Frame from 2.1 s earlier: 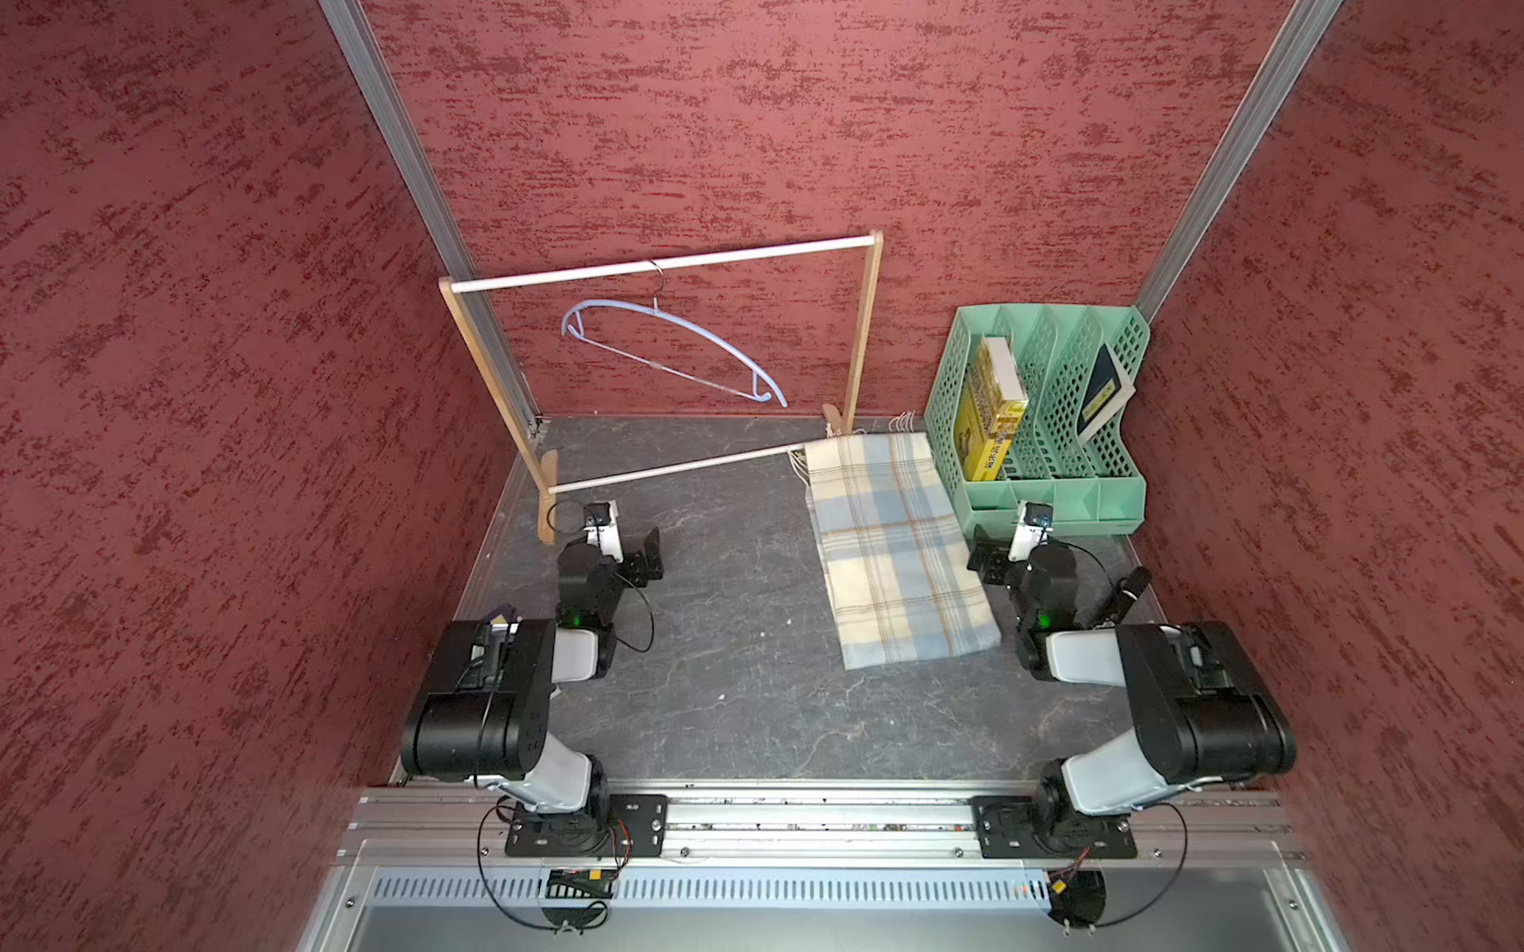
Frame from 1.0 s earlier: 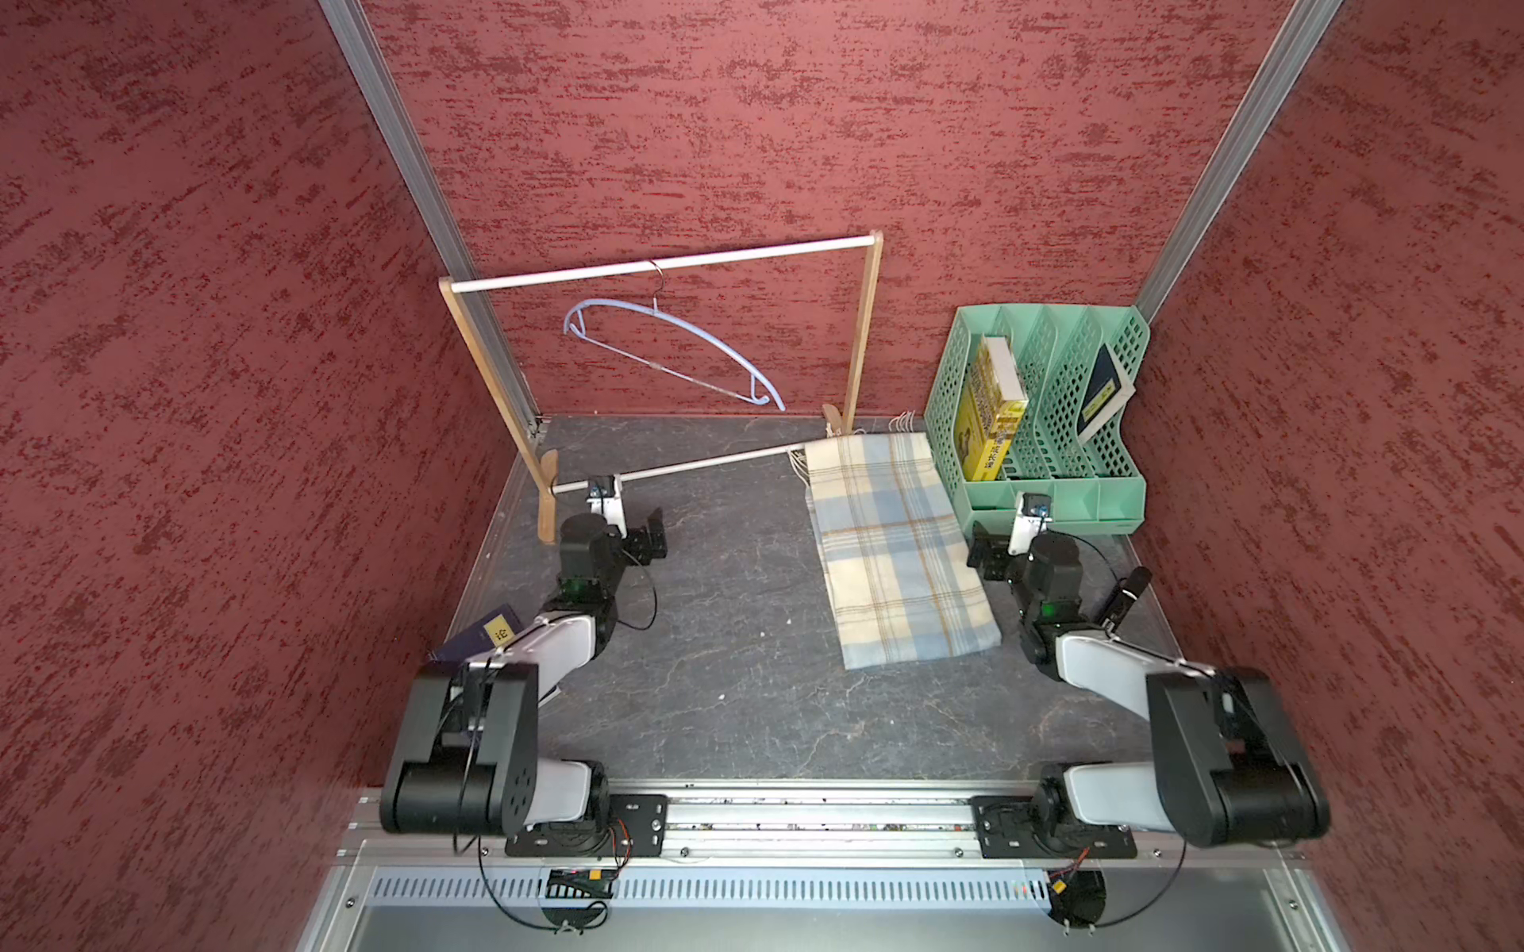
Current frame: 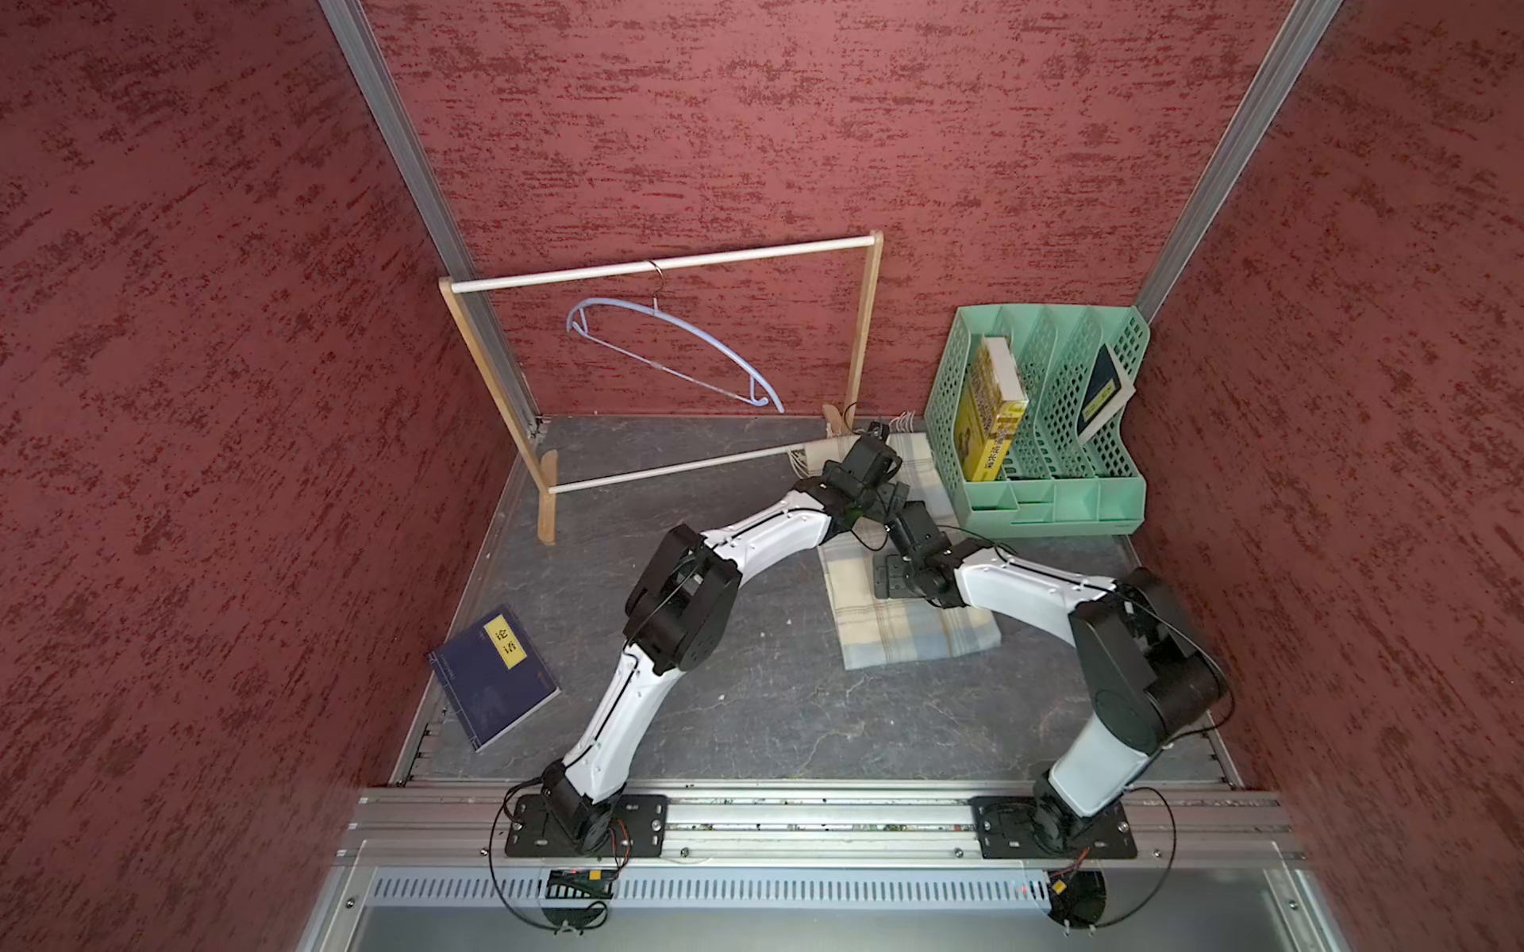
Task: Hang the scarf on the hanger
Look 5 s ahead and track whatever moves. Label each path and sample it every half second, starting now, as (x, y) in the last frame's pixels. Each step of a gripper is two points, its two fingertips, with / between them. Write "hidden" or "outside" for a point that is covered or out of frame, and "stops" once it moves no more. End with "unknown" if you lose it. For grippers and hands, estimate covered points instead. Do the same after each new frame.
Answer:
plaid fringed scarf: (895, 547) (891, 545) (883, 559) (860, 588) (848, 609) (843, 612) (838, 615) (830, 617) (824, 626) (825, 641) (828, 644)
robot's left gripper: (849, 476)/(899, 493) (831, 497)/(879, 507) (803, 521)/(852, 527) (771, 566)/(823, 570) (763, 597)/(819, 602) (789, 519)/(794, 519) (785, 551)/(790, 551) (746, 589)/(751, 588) (728, 614)/(733, 614) (730, 632)/(734, 631) (692, 627)/(741, 624)
robot's right gripper: (881, 577)/(933, 572) (867, 581)/(916, 578) (866, 602)/(917, 599) (878, 633)/(931, 631) (894, 609)/(944, 608) (926, 626)/(926, 626) (924, 633)/(924, 633) (911, 594)/(911, 594) (910, 610)/(910, 610) (915, 629)/(915, 629) (906, 622)/(928, 627)

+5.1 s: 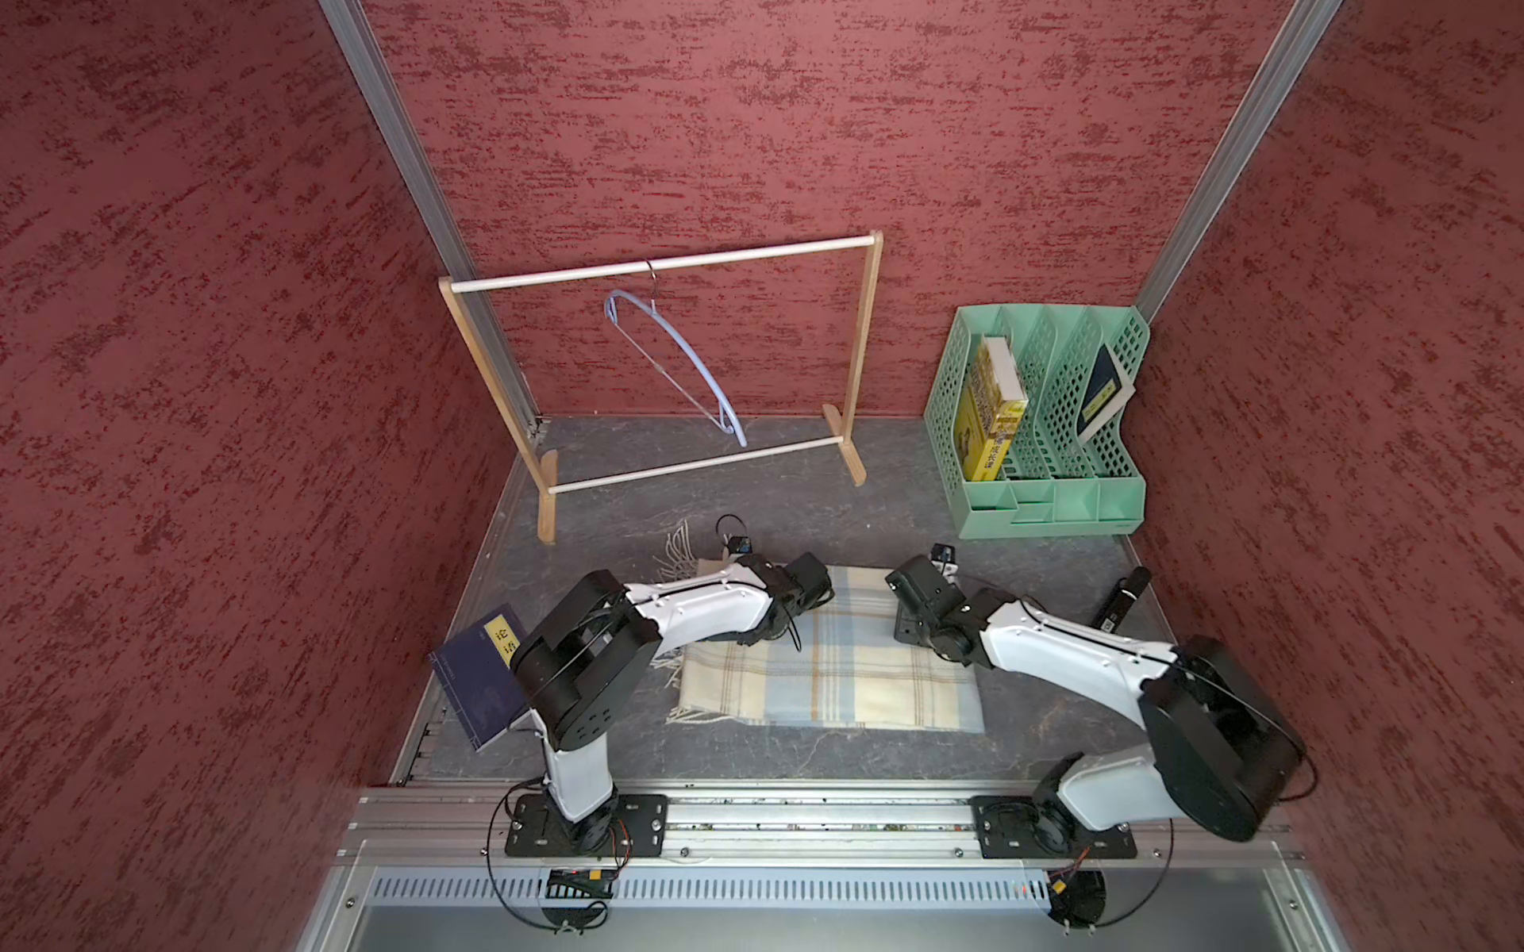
light blue plastic hanger: (674, 359) (671, 358) (669, 357) (669, 356) (669, 355) (669, 355) (674, 350) (683, 345) (701, 351) (740, 407) (790, 464)
robot's left gripper: (697, 618)/(747, 617) (664, 578)/(729, 572) (618, 596)/(675, 570) (630, 570)/(687, 548) (632, 572)/(688, 550) (632, 573)/(688, 552) (633, 572)/(688, 552) (633, 568)/(688, 548) (631, 567)/(687, 548) (632, 549)/(691, 532) (729, 500)/(787, 506)
robot's right gripper: (904, 616)/(938, 621) (830, 466)/(882, 452) (723, 420)/(762, 399) (715, 418)/(746, 400) (714, 405)/(730, 396) (714, 403)/(727, 395) (722, 404)/(725, 402) (731, 401)/(735, 399) (738, 388)/(742, 386) (782, 473)/(786, 471) (831, 537)/(835, 535)

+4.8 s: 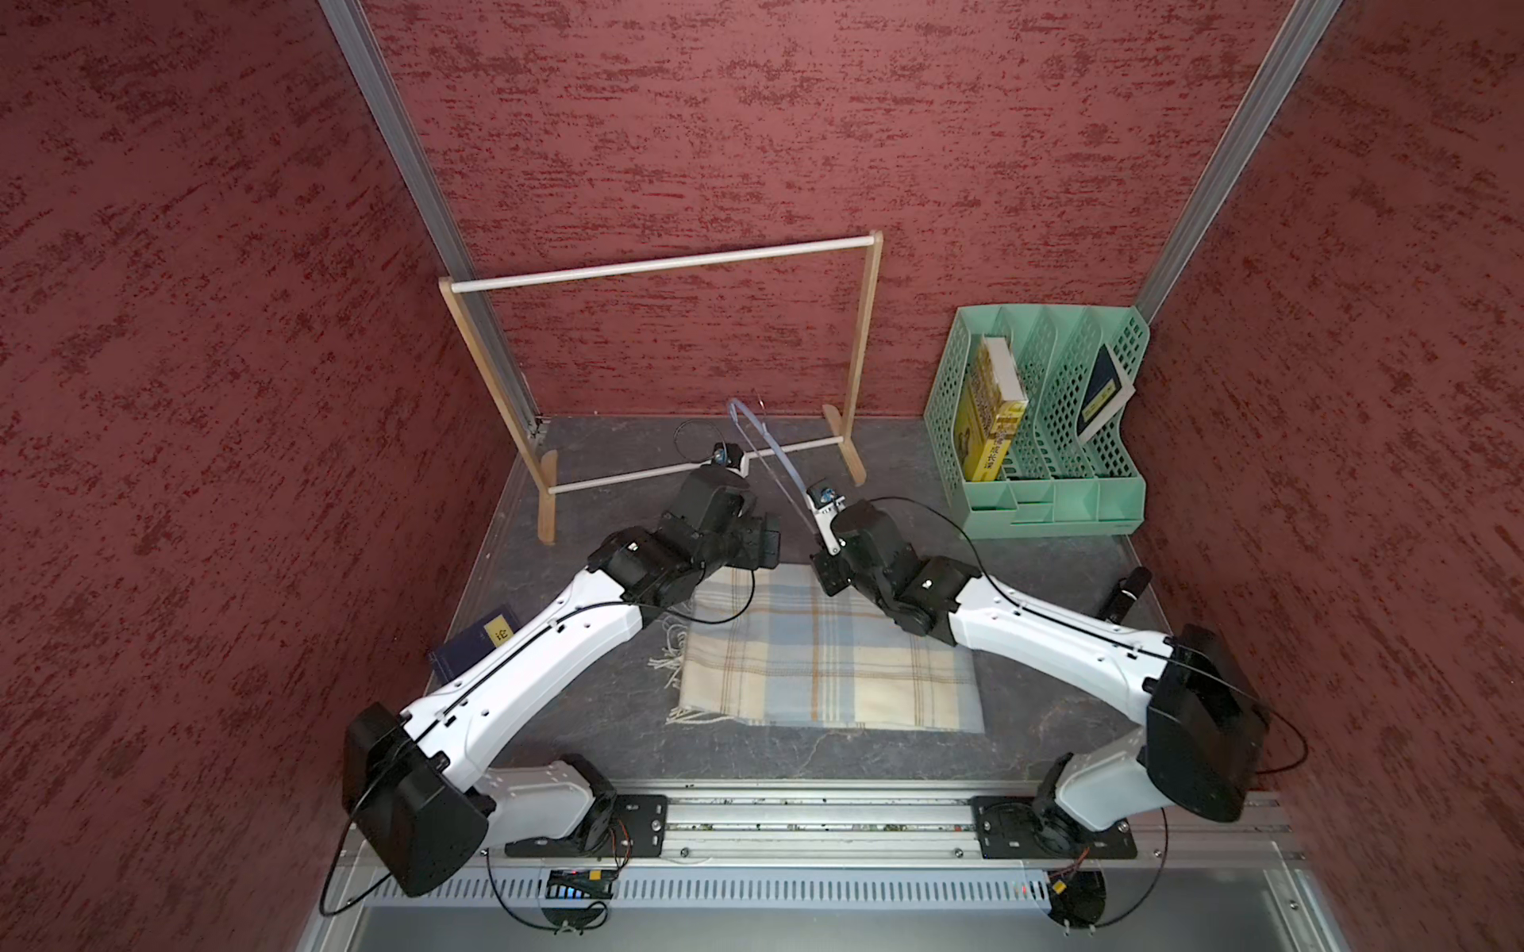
light blue plastic hanger: (779, 478) (807, 443) (794, 446) (783, 448) (778, 451) (776, 453) (777, 453) (780, 448) (783, 452) (778, 467) (782, 515)
robot's left gripper: (718, 518)/(777, 526) (721, 476)/(772, 467) (769, 474)/(806, 459) (759, 460)/(790, 444) (763, 451)/(784, 441) (755, 441)/(776, 431) (762, 431)/(776, 424) (769, 422)/(772, 421) (768, 426)/(773, 424) (766, 436)/(771, 434) (771, 453)/(777, 452)
robot's right gripper: (818, 534)/(822, 532) (838, 524)/(843, 522) (819, 529)/(824, 527) (814, 527)/(818, 525) (806, 529)/(810, 527) (804, 531)/(808, 529) (803, 532)/(808, 530) (801, 529)/(805, 527) (802, 531)/(807, 529) (798, 550)/(838, 532) (868, 625)/(909, 610)

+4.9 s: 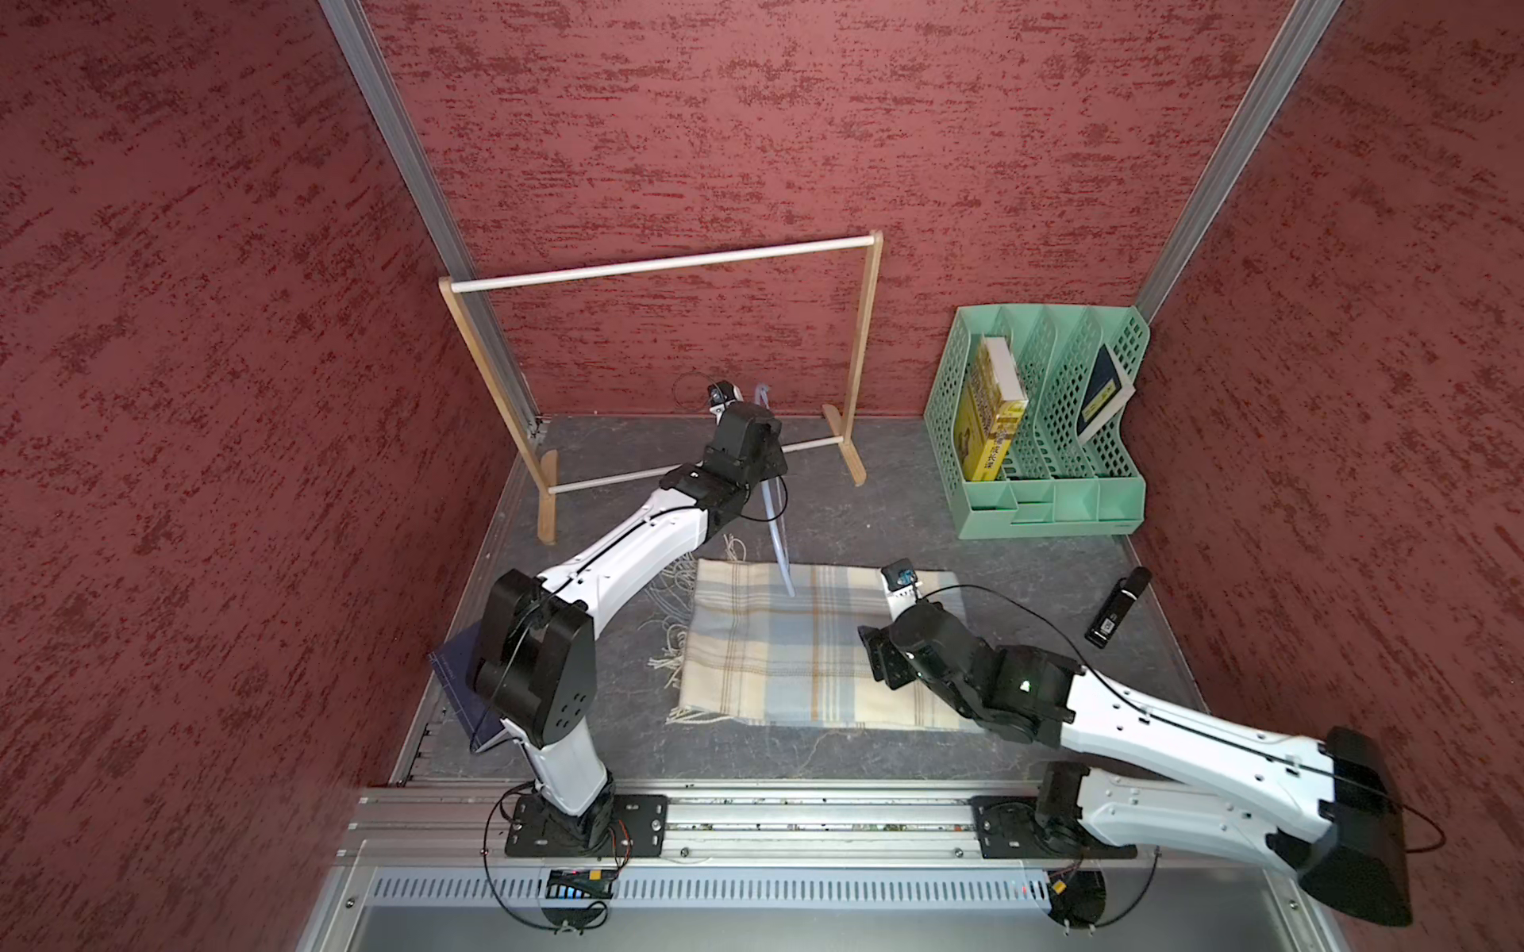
plaid fringed scarf: (829, 645) (829, 645) (829, 645) (829, 645) (831, 645) (831, 645) (826, 644) (817, 642) (807, 640) (795, 639) (792, 639)
light blue plastic hanger: (774, 488) (814, 626) (827, 652) (830, 643) (836, 646) (838, 649) (837, 650) (835, 651) (832, 649) stops
robot's left gripper: (759, 443)/(764, 442) (812, 572)/(818, 572) (818, 608)/(824, 607) (813, 602)/(819, 600) (823, 598)/(829, 597) (828, 595)/(833, 594) (826, 603)/(832, 602) (816, 610)/(822, 608) (814, 608)/(820, 607) (806, 606)/(812, 605) (816, 592)/(821, 591)
robot's right gripper: (860, 630)/(900, 611) (897, 608)/(936, 608) (896, 638)/(933, 641) (903, 632)/(941, 636) (934, 628)/(973, 636) (935, 635)/(975, 644) (934, 641)/(974, 651) (937, 641)/(938, 641) (824, 613)/(825, 612) (789, 645)/(793, 643) (811, 644)/(833, 636)

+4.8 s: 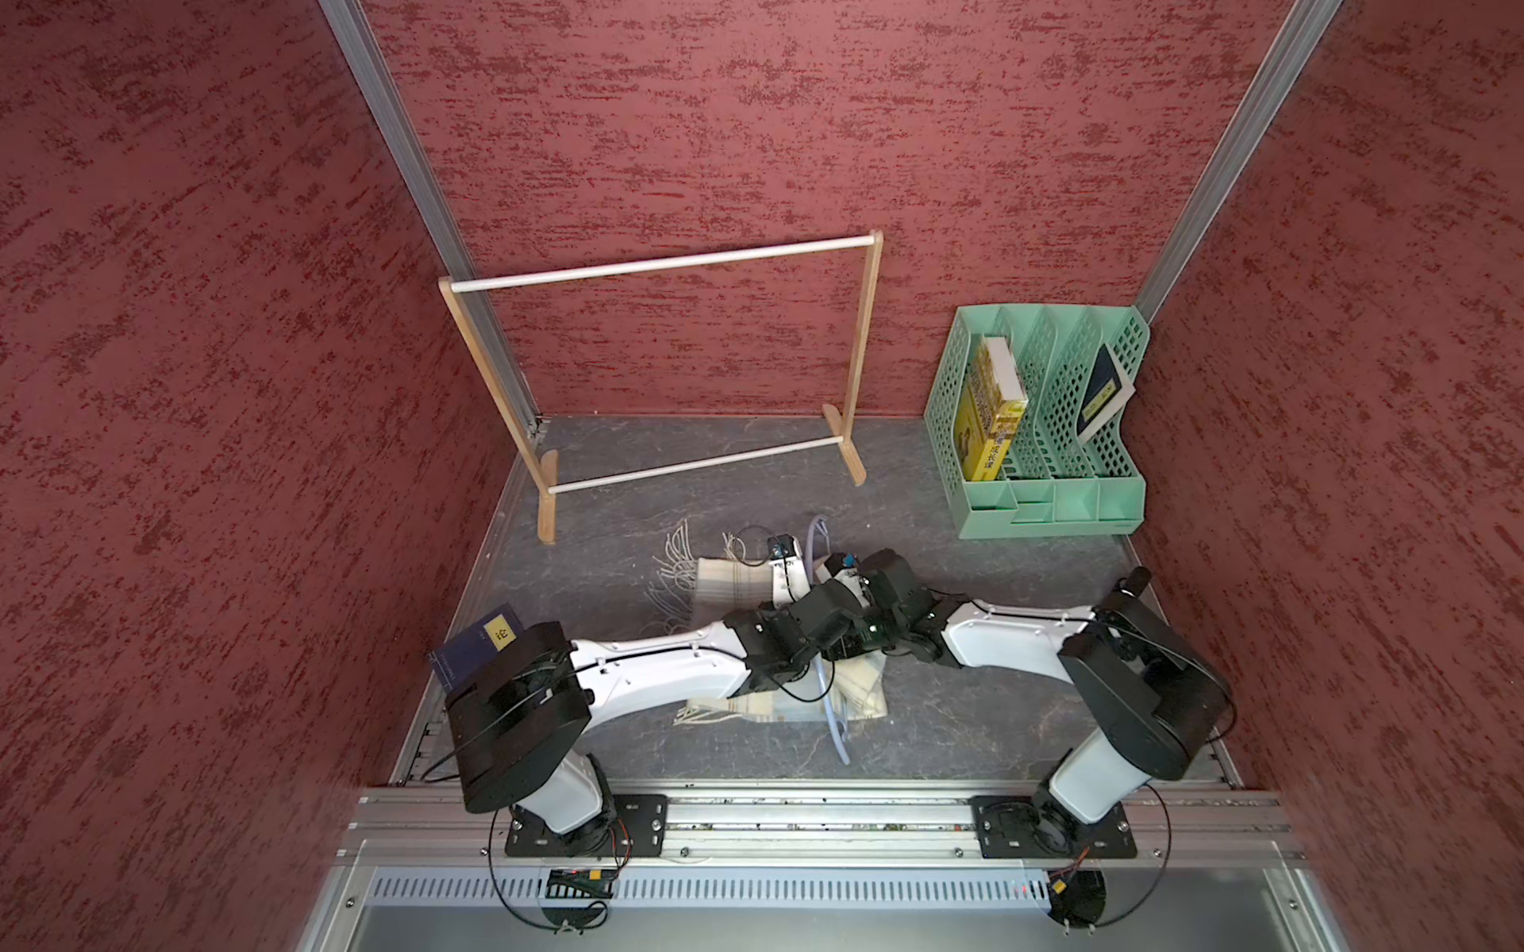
plaid fringed scarf: (788, 638) (798, 640) (804, 640) (804, 641) (805, 641) (815, 635) (825, 629) (836, 620) (845, 608) stops
light blue plastic hanger: (824, 635) (836, 641) (842, 643) (847, 644) (853, 644) (866, 637) (880, 631) (893, 622) (901, 611) stops
robot's left gripper: (810, 594)/(816, 593) (822, 598)/(828, 596) (828, 598)/(833, 597) (831, 597)/(837, 596) (848, 593)/(854, 592) (835, 592)/(841, 591) (860, 595)/(866, 594) (888, 572)/(894, 571) (892, 559)/(898, 559) stops
robot's right gripper: (796, 643)/(815, 636) (830, 635)/(852, 625) (892, 640)/(903, 636) (900, 668)/(900, 668) (840, 672)/(840, 672) (818, 676)/(818, 676) (878, 653)/(894, 648) (911, 692)/(933, 688) (892, 717)/(915, 709) (882, 702)/(901, 698) (896, 695)/(910, 693)

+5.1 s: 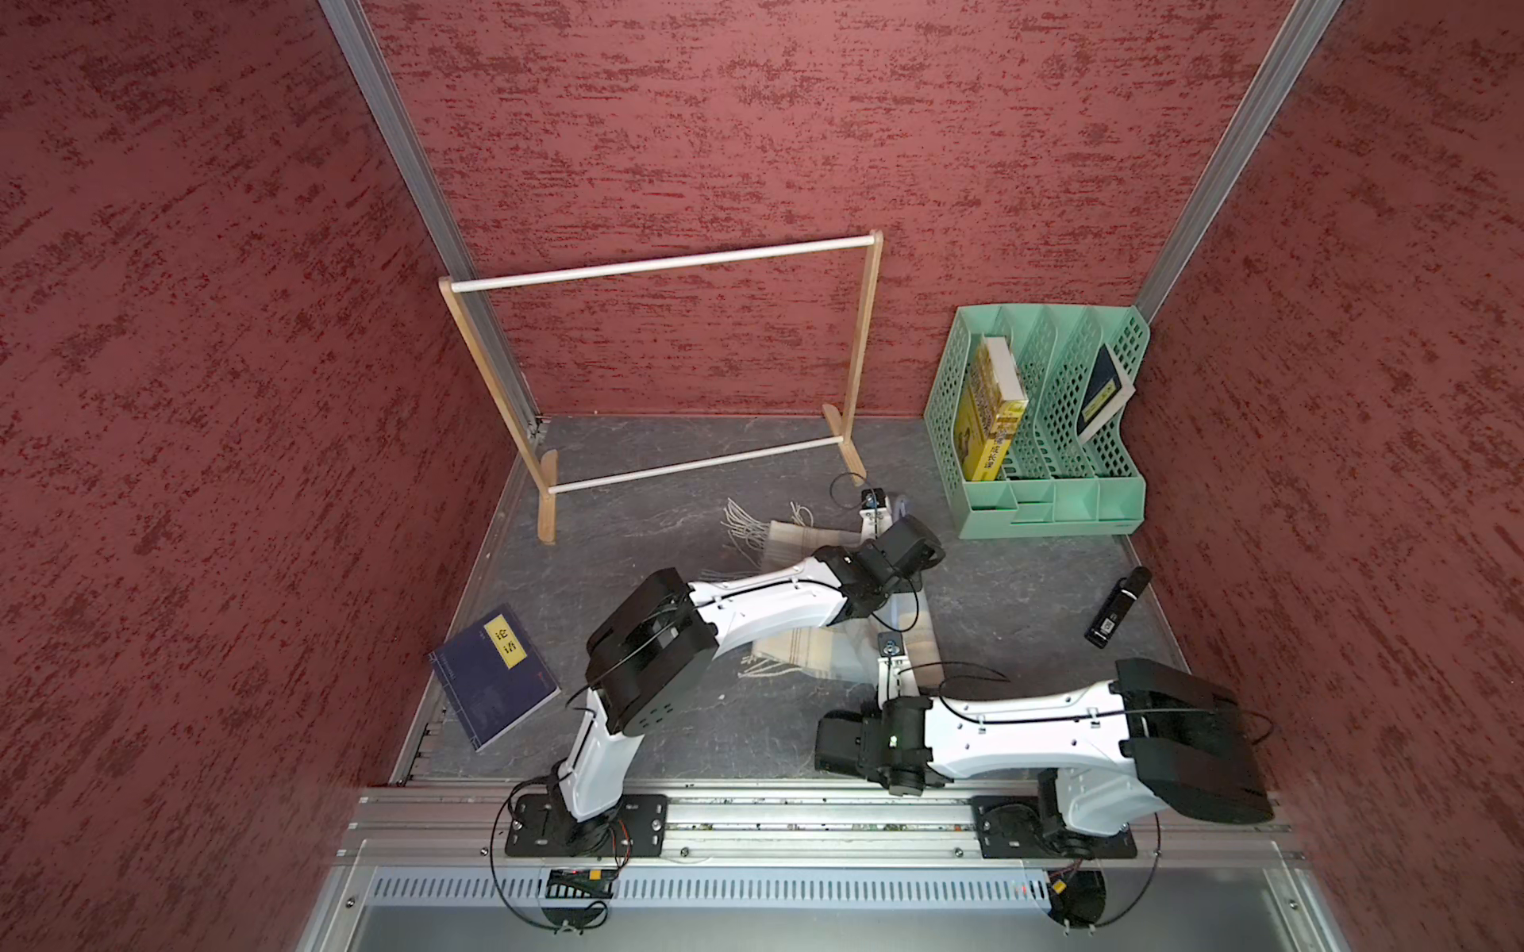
plaid fringed scarf: (845, 607) (848, 606) (850, 605) (849, 605) (848, 605) (844, 600) (841, 595) (826, 593) (814, 588) (801, 585) (787, 585)
light blue plastic hanger: (903, 609) (908, 605) (913, 601) (922, 602) (931, 605) (920, 602) (910, 600) (886, 597) (881, 597) (872, 596) (855, 594)
robot's left gripper: (892, 558)/(898, 558) (892, 558)/(898, 558) (833, 558)/(893, 554) (829, 610)/(880, 599) (856, 610)/(898, 597) (881, 606)/(882, 606) (863, 564)/(864, 563) (837, 561)/(838, 561) (826, 562)/(826, 562) (795, 555)/(796, 555) (771, 554)/(772, 554)
robot's right gripper: (896, 695)/(909, 693) (900, 691)/(907, 691) (915, 691)/(922, 690) (928, 690)/(934, 690) (926, 691)/(932, 691) (926, 691)/(932, 691) (909, 691)/(916, 690) (888, 688)/(894, 686) (883, 691)/(888, 689) (875, 682)/(881, 681) (868, 682)/(874, 680)

